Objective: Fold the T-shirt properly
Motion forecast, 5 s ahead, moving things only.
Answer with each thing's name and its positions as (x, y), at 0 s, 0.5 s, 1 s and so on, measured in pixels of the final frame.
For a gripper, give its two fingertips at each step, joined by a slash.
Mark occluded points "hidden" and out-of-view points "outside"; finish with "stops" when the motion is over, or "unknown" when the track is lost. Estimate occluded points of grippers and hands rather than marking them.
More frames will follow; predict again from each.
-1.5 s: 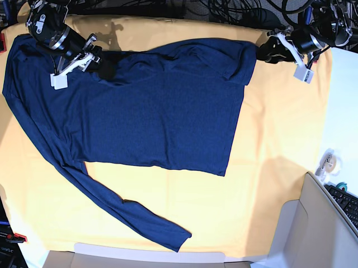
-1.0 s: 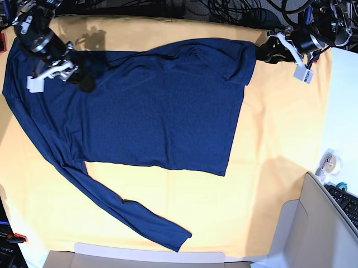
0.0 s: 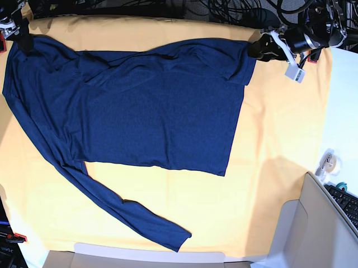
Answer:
robot's left gripper: (256, 52)/(249, 49) (255, 52)/(249, 49) (256, 52)/(249, 49) (256, 53)/(250, 49) (256, 52)/(250, 49) (257, 55)/(251, 52) (257, 54)/(251, 51) (257, 59)/(251, 56) (258, 64)/(251, 61) (288, 90)/(281, 87) (286, 110)/(280, 107)
robot's right gripper: (32, 47)/(29, 38) (33, 43)/(34, 32) (33, 52)/(36, 41) (30, 49)/(30, 49) (10, 66)/(10, 65) (13, 60)/(13, 60) (9, 62)/(7, 56) (9, 59)/(6, 54) (15, 66)/(11, 62) (26, 79)/(23, 74) (34, 121)/(28, 117)

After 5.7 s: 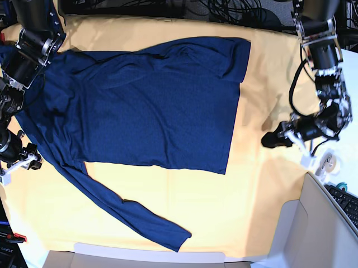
robot's left gripper: (264, 146)/(259, 147) (245, 153)/(238, 155) (233, 159)/(226, 161) (215, 161)/(208, 163) (212, 157)/(212, 157) stops
robot's right gripper: (45, 162)/(37, 160) (34, 157)/(26, 154) (34, 152)/(27, 150) (36, 153)/(29, 151) (38, 151)/(30, 149) (38, 148)/(28, 147) (42, 141)/(33, 140) (48, 142)/(39, 141) (44, 140)/(35, 139) (45, 141)/(36, 139) (49, 140)/(40, 137)

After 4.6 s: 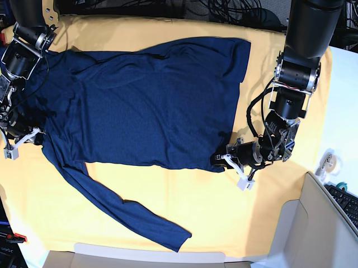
navy long-sleeved T-shirt: (130, 114) (130, 114) (130, 114) (131, 114) (132, 111) (133, 105) (129, 100) (124, 95) stops
robot's left gripper: (213, 158)/(212, 158) (212, 158)/(211, 158) (212, 159)/(211, 159) (212, 159)/(211, 159) (210, 161)/(210, 161) (229, 151)/(228, 151) (242, 132)/(241, 132) (244, 111)/(244, 111) (250, 106)/(244, 103) (258, 113)/(250, 109) (266, 119)/(258, 116)
robot's right gripper: (45, 139)/(36, 138) (51, 140)/(42, 138) (59, 141)/(50, 139) (66, 137)/(65, 137) (51, 132)/(49, 132) (33, 117)/(32, 117) (24, 101)/(23, 101) (25, 99)/(23, 99) (28, 98)/(15, 99) (9, 116)/outside (44, 155)/(32, 154)

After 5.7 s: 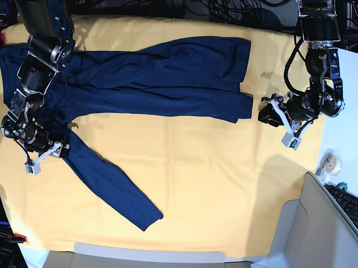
navy long-sleeved T-shirt: (123, 94) (123, 94) (124, 93) (126, 89) (127, 86) stops
robot's left gripper: (267, 119)/(258, 116) (266, 119)/(258, 116) (265, 119)/(257, 116) (265, 119)/(256, 116) (264, 119)/(256, 116) (261, 119)/(253, 116) stops
robot's right gripper: (71, 151)/(58, 148) (79, 153)/(74, 152) (75, 148)/(75, 148) (92, 101)/(91, 101) (115, 84)/(114, 84) (110, 73)/(110, 73) (121, 84)/(103, 97) (124, 153)/(106, 150) (120, 166)/(107, 159) (98, 165)/(90, 155) (119, 167)/(110, 158)

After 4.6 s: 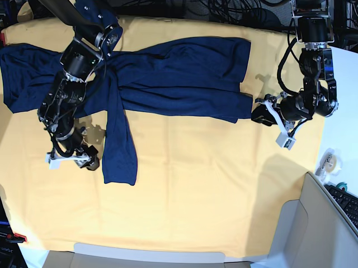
robot's left gripper: (260, 120)/(251, 117) (260, 120)/(251, 117) (260, 120)/(251, 116) (260, 120)/(252, 117) (286, 136)/(278, 134) (291, 138)/(282, 136) (291, 138)/(282, 136) (285, 125)/(277, 123) (276, 102)/(269, 100) (276, 97)/(270, 95) (276, 97)/(270, 95)
robot's right gripper: (103, 165)/(96, 155) (121, 169)/(112, 161) (123, 167)/(115, 159) (127, 160)/(127, 160) (189, 129)/(189, 129) (219, 82)/(218, 82) (224, 75)/(211, 90) (193, 124)/(174, 137) (103, 126)/(84, 125) (109, 124)/(90, 123) (109, 122)/(90, 120)

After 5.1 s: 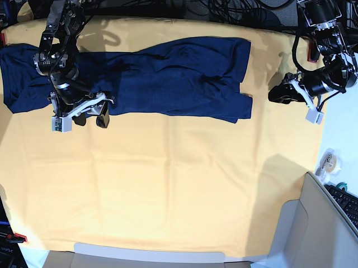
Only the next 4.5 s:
navy long-sleeved T-shirt: (130, 82) (130, 82) (130, 82) (130, 82) (130, 81) (130, 81) (129, 81) (122, 80) (101, 82) (87, 82)
robot's left gripper: (276, 97)/(270, 95) (276, 97)/(270, 95) (269, 93)/(262, 91) (256, 86)/(249, 85) (236, 85)/(230, 83) (233, 84)/(226, 82) (228, 79)/(227, 78) (208, 83)/(207, 82) (139, 86)/(139, 85) (106, 87)/(106, 86)
robot's right gripper: (109, 120)/(91, 119) (109, 120)/(91, 118) (109, 120)/(90, 118) (80, 121)/(62, 116) (78, 121)/(61, 116) (78, 121)/(61, 116) (78, 121)/(61, 116) (47, 120)/(32, 111) (5, 94)/outside (5, 90)/outside

